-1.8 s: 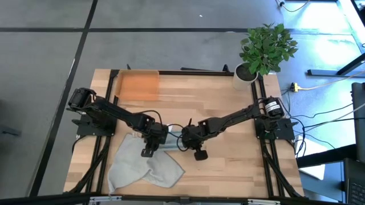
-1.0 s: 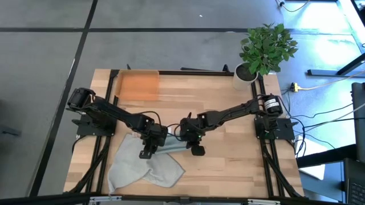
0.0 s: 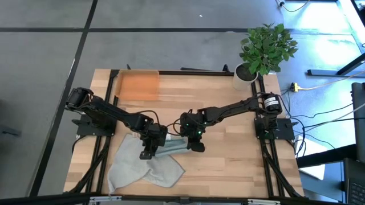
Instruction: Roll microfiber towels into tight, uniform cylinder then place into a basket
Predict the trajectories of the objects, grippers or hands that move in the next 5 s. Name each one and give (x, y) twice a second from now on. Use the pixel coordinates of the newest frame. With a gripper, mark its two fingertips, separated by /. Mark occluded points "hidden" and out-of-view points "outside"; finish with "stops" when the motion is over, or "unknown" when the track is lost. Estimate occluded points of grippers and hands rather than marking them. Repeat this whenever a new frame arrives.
robot's left gripper: (153, 156)/(153, 156) (153, 151)/(153, 151) (154, 144)/(154, 144) (152, 145)/(152, 145) (153, 152)/(153, 152) stops
robot's right gripper: (189, 149)/(189, 149) (189, 145)/(189, 145) (187, 138)/(187, 138) (186, 140)/(186, 140) (189, 143)/(189, 143) (189, 143)/(189, 143) (189, 143)/(189, 143) (188, 144)/(187, 143) (183, 138)/(182, 136) (182, 144)/(181, 142) (182, 146)/(181, 144)

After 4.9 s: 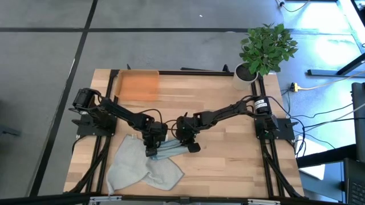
light blue microfiber towel: (170, 148) (170, 148) (170, 148) (170, 147) (171, 146) (171, 146) (170, 140) (170, 136) stops
robot's left gripper: (153, 153)/(153, 153) (153, 153)/(153, 154) (154, 149)/(154, 151) (152, 143)/(152, 146) (151, 146)/(151, 148) (154, 145)/(154, 148) (156, 146)/(156, 148) (156, 146)/(156, 148) (156, 144)/(157, 147) (157, 138)/(157, 140) (157, 130)/(157, 132)
robot's right gripper: (182, 146)/(181, 144) (182, 146)/(181, 144) (182, 145)/(181, 142) (182, 142)/(182, 140) (182, 138)/(181, 135) (184, 153)/(183, 150) (183, 144)/(182, 142) (184, 137)/(184, 134) (184, 137)/(183, 134) (189, 135)/(188, 133) (188, 137)/(187, 135)

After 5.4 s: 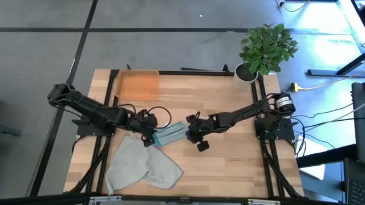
light blue microfiber towel: (171, 134) (170, 134) (170, 133) (170, 134) (171, 138) (173, 139) (175, 136) (177, 131) (178, 128) (179, 125) (180, 123)
robot's left gripper: (157, 128)/(157, 131) (157, 128)/(157, 131) (157, 128)/(157, 131) (157, 128)/(157, 131) (157, 129)/(157, 131) (156, 131)/(157, 134) (156, 132)/(157, 134) (157, 134)/(158, 136) (164, 131)/(164, 133) (166, 124)/(166, 126) (166, 122)/(166, 124)
robot's right gripper: (187, 138)/(186, 134) (184, 139)/(182, 134) (183, 136)/(181, 132) (182, 134)/(182, 134) (186, 139)/(186, 139) (184, 134)/(184, 134) (185, 135)/(185, 135) (184, 128)/(184, 128) (184, 126)/(184, 125) stops

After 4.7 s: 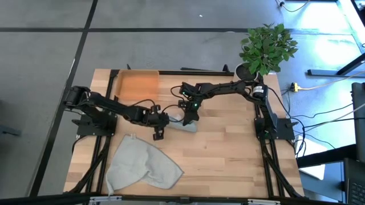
robot's right gripper: (184, 125)/(184, 125) (184, 125)/(184, 125) (184, 127)/(184, 127) (183, 125)/(183, 125) (183, 124)/(183, 124) (183, 125)/(183, 125) (182, 125)/(182, 125) (181, 120)/(181, 120) (186, 119)/(186, 119) (187, 114)/(187, 114) (187, 119)/(186, 117)

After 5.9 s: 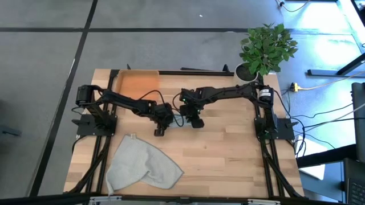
robot's left gripper: (168, 125)/(168, 127) (167, 127)/(167, 129) (167, 124)/(166, 126) (162, 117)/(162, 120) (157, 115)/(157, 118) (156, 116)/(156, 118) (156, 116)/(156, 118) (156, 114)/(156, 117) (154, 111)/(154, 113) (157, 110)/(158, 119) (167, 109)/(167, 123)

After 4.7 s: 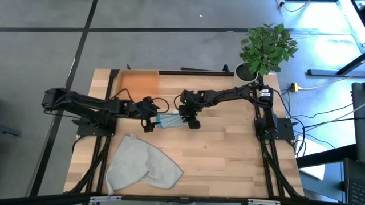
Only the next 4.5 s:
robot's left gripper: (160, 109)/(161, 122) (170, 110)/(171, 123) (174, 112)/(174, 125) (171, 112)/(172, 125) (171, 113)/(171, 127) (170, 115)/(170, 128) (171, 114)/(171, 127) (171, 113)/(172, 125) (171, 114)/(172, 123) (171, 117)/(171, 122)

